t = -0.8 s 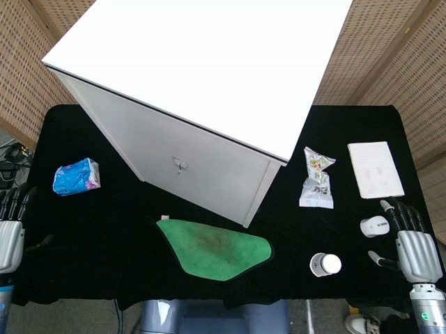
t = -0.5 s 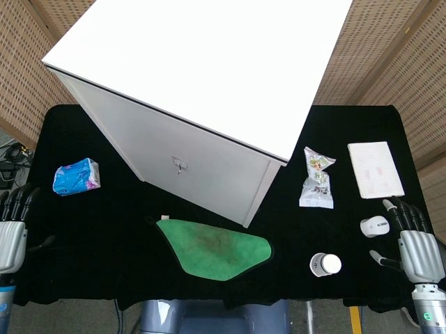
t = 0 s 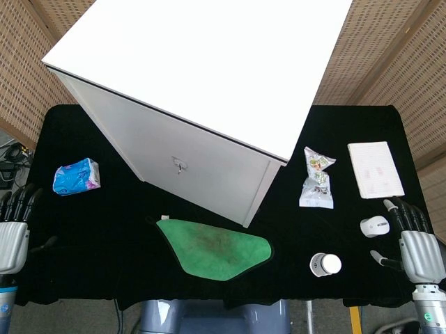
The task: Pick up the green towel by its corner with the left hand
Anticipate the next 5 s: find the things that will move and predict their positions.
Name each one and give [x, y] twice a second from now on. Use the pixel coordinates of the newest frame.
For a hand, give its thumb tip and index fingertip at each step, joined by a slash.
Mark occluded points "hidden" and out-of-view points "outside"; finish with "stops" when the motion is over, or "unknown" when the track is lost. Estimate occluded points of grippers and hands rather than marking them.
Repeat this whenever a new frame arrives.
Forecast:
green towel: [215, 248] [215, 248] [215, 248] [215, 248] [215, 248] [215, 248] [215, 248] [215, 248] [215, 249] [213, 249] [202, 242]
left robot hand: [56, 239]/[41, 190] [106, 224]/[87, 204] [154, 214]/[133, 217] [183, 219]/[167, 220] [189, 220]/[175, 221] [188, 221]/[174, 221] [189, 221]/[175, 221] [187, 221]/[177, 221] [184, 223]/[177, 221] [183, 219]/[175, 216] [177, 220]/[165, 212]
right robot hand: [372, 252]/[385, 201] [374, 251]/[389, 200] [377, 249]/[393, 199] [379, 248]/[397, 198] stops

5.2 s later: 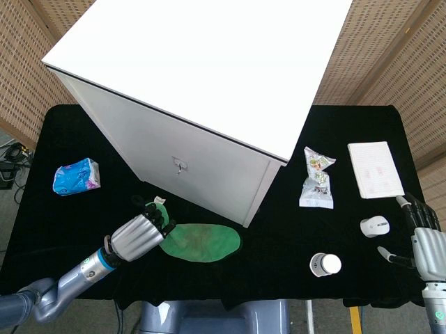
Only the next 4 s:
green towel: [194, 238] [176, 238] [199, 234] [210, 230] [209, 227] [202, 226] [180, 226] [163, 237] [185, 214]
left robot hand: [173, 222]/[158, 212] [176, 221]/[162, 209] [196, 218]/[181, 205] [210, 213]/[194, 200] [209, 208]/[194, 195] [199, 209]/[188, 197] [173, 212]/[169, 198] [129, 225]/[132, 214] [122, 228]/[130, 212]

